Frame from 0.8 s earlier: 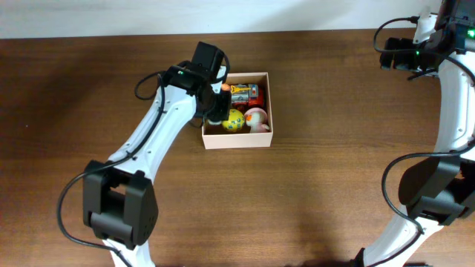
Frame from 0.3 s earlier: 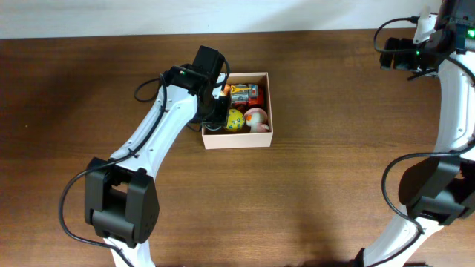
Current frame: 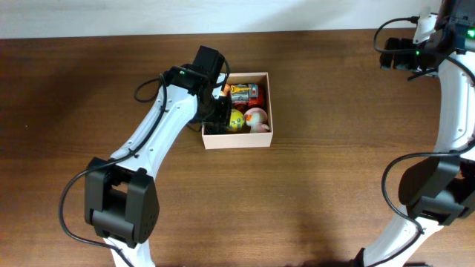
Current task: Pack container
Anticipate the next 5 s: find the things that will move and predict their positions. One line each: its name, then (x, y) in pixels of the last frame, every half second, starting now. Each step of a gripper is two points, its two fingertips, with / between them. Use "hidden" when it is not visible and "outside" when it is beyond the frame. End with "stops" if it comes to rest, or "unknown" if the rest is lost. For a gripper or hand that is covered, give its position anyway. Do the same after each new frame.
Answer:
robot's left gripper: (205, 118)/(227, 120) (207, 114)/(228, 116) (211, 101)/(226, 103) (213, 110)/(227, 111) (207, 70)/(225, 71) (142, 69)/(179, 62) (132, 70)/(168, 61) stops
robot's right gripper: (381, 58)/(418, 64) (381, 58)/(418, 64) (381, 58)/(418, 64) (381, 58)/(418, 64) (381, 58)/(418, 64) (381, 58)/(418, 64) (381, 58)/(418, 64) (381, 58)/(418, 64) (381, 54)/(418, 60) (338, 7)/outside (362, 76)/(421, 66)

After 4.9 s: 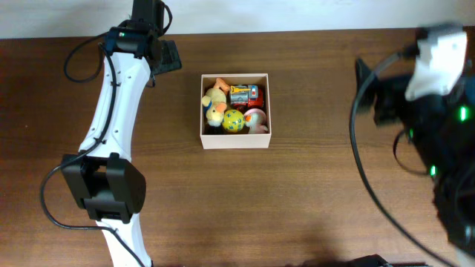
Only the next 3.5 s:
robot's right gripper: (356, 60)/(417, 47) (367, 130)/(420, 126) (344, 157)/(388, 153) (339, 162)/(380, 158) stops

